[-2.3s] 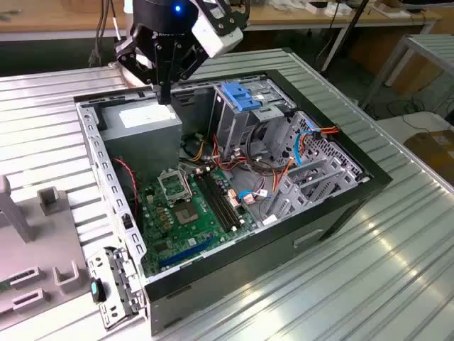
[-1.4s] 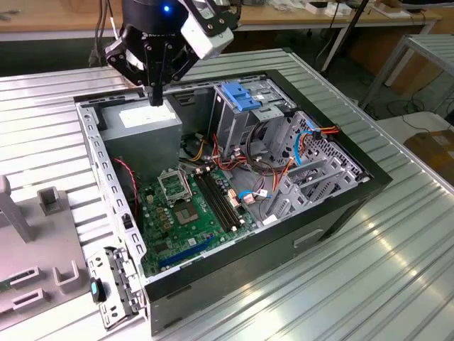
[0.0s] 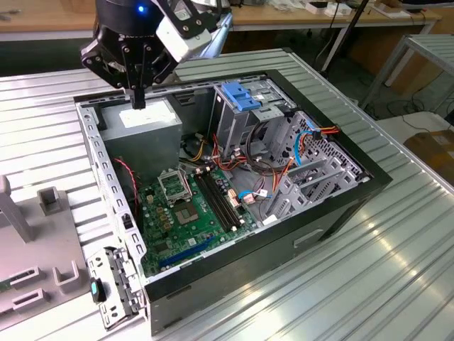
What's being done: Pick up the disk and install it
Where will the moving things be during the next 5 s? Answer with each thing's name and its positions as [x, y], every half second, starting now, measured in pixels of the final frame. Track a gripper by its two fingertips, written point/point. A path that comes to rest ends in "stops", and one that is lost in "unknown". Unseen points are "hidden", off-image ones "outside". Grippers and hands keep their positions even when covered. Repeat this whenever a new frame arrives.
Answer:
gripper: [142, 107]/[141, 107] [138, 108]/[138, 108] [135, 108]/[135, 109] [132, 109]/[132, 109] [126, 110]/[126, 110] [121, 111]/[120, 111] [116, 112]/[115, 112] [110, 113]/[110, 113] [104, 114]/[104, 114] [99, 115]/[99, 115] [94, 116]/[93, 116]

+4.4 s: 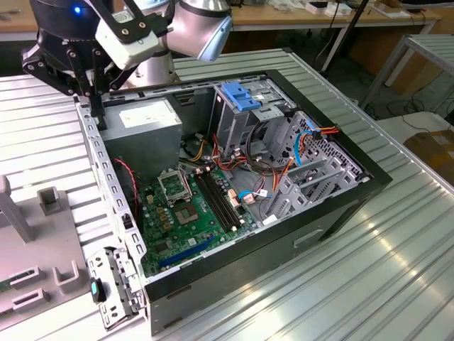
gripper: [101, 115]/[100, 115] [95, 116]/[94, 116] [87, 117]/[87, 118] [81, 119]/[80, 119] [74, 120]/[73, 120] [66, 122]/[65, 122] [55, 124]/[55, 124] [39, 125]/[39, 125] [9, 123]/[9, 123] outside outside

